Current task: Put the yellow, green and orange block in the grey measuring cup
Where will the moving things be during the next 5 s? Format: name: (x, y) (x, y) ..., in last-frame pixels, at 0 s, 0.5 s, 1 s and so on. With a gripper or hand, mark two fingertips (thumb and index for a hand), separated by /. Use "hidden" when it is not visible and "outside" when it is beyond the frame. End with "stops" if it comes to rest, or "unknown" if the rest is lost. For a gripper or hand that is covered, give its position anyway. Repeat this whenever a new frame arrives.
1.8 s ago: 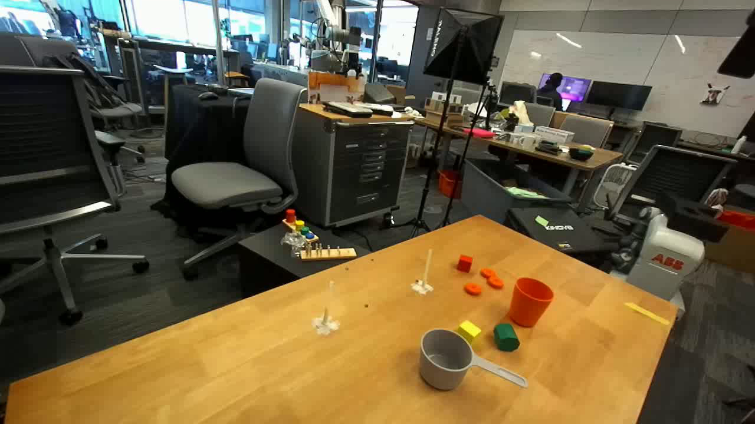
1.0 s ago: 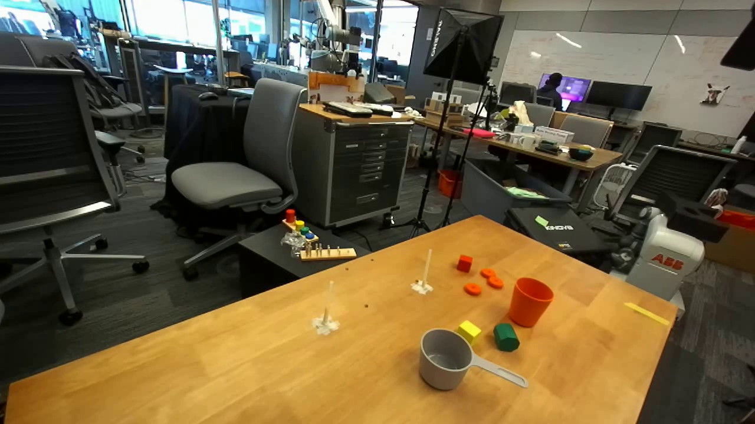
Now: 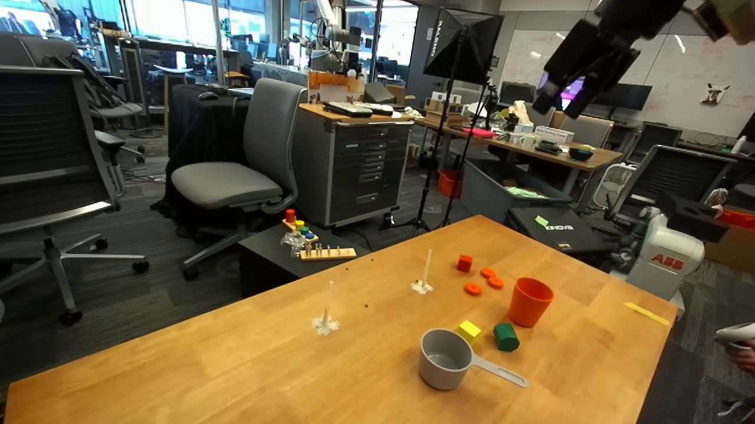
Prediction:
yellow block: (468, 332) (468, 332) (468, 332) (468, 332) (468, 332) (468, 332) (468, 332) (470, 333) (470, 331) (459, 306) (447, 277)
gripper: (568, 114)/(539, 110) (550, 179)/(518, 182) (541, 215)/(505, 217) (525, 273)/(486, 276) (504, 302)/(466, 308) (479, 322)/(441, 331) (481, 322)/(444, 330) (482, 343)/(453, 348) (476, 341)/(462, 342) (461, 305)/(447, 306) (453, 290)/(437, 289)

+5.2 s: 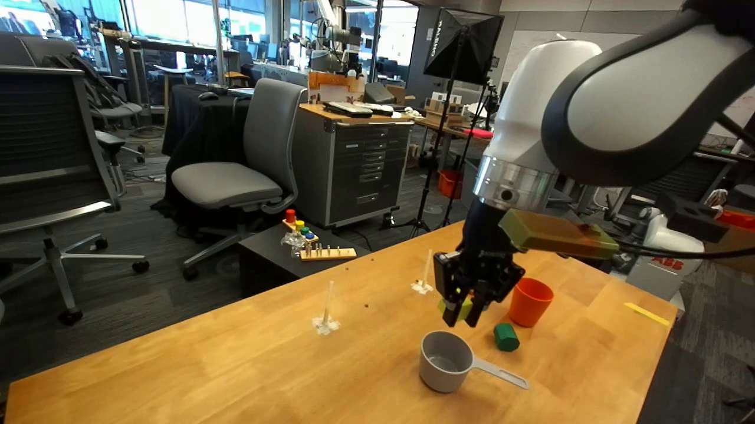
yellow block: (458, 310) (481, 355) (473, 350) (446, 355) (436, 358) stops
green block: (506, 337) hidden (506, 337) (506, 337) (506, 337) (506, 337) (506, 337) (506, 337) (506, 337) (503, 336) (481, 320)
gripper: (468, 322)/(450, 322) (495, 372)/(476, 374) (485, 365)/(468, 367) (482, 351)/(454, 355) (492, 314)/(449, 318) (545, 303)/(498, 302) (548, 314)/(500, 305) (544, 326)/(498, 316) (537, 334)/(492, 325) (519, 340)/(489, 335) (487, 323)/(467, 318)

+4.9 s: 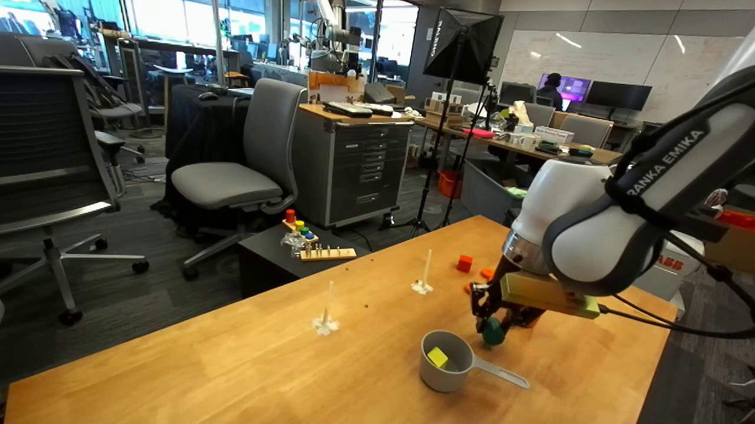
green block: (492, 331) (452, 290) (453, 312) (455, 347) stops
human hand: outside outside outside outside outside (743, 287)/(729, 294) outside (744, 318)/(731, 325) (732, 321)/(718, 330) (719, 334)/(704, 343) (713, 341)/(699, 352)
gripper: (499, 335)/(480, 331) (457, 295)/(437, 288) (453, 316)/(431, 309) (474, 343)/(451, 337) (494, 337)/(448, 329) (507, 262)/(467, 260) (525, 235)/(487, 237) (515, 249)/(476, 246) (497, 244)/(461, 235) (487, 251)/(454, 239) (484, 265)/(452, 252)

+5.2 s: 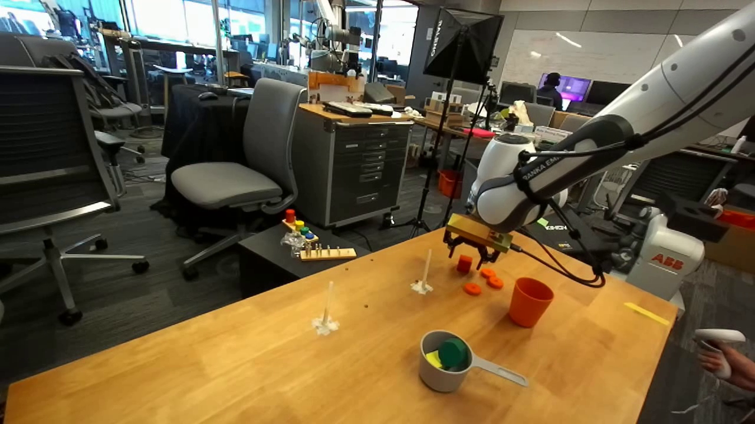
orange block: (465, 264) (460, 253) (456, 243) (455, 247) (459, 279) (464, 312) (463, 334) (453, 340) (443, 346) stops
gripper: (478, 268)/(452, 257) (466, 264)/(454, 259) (450, 237)/(438, 231) (468, 259)/(452, 253) (486, 318)/(466, 314) (485, 336)/(464, 333) (471, 339)/(449, 336) (458, 345)/(436, 343) (450, 354)/(429, 352) (465, 352)/(418, 350) (464, 309)/(413, 305)

